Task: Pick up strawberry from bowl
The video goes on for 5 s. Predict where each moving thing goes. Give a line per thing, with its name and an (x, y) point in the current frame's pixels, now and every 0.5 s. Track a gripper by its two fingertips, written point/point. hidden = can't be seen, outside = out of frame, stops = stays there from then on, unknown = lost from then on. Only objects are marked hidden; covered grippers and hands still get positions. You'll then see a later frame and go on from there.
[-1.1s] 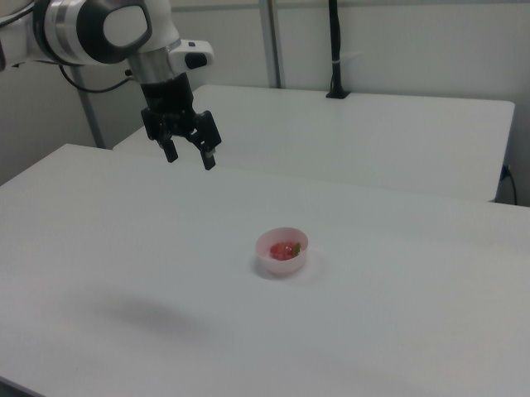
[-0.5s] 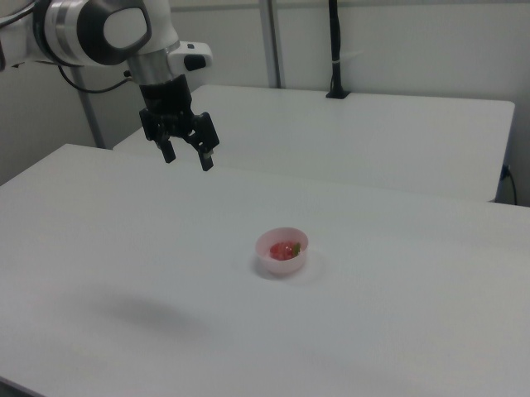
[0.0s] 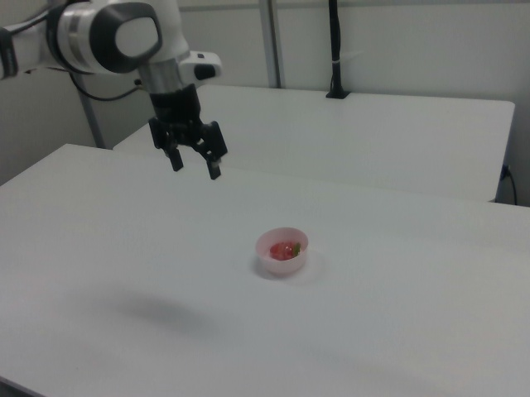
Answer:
gripper: (216, 177)/(182, 169) (273, 202)/(243, 191) (287, 227)/(269, 205) (291, 249)/(288, 222) (290, 256)/(288, 237) (287, 260)/(285, 241) (288, 262)/(285, 244) (289, 259)/(287, 247) (288, 266)/(285, 247) (290, 262)/(288, 250) (291, 239)/(288, 227)

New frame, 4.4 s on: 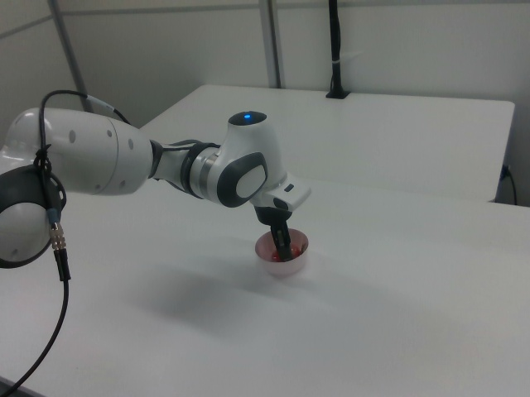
red strawberry: (287, 253) (291, 246) (296, 240) (326, 260) (357, 285) (362, 290) (367, 295) stops
gripper: (290, 264)/(287, 252) (292, 246)/(290, 234) (293, 239)/(282, 229) (344, 268)/(326, 263) (371, 294)/(350, 289) (379, 292)/(343, 283) (362, 245)/(324, 236) (267, 186)/(237, 174) (221, 172)/(195, 157) (213, 169)/(182, 157) (213, 170)/(182, 158)

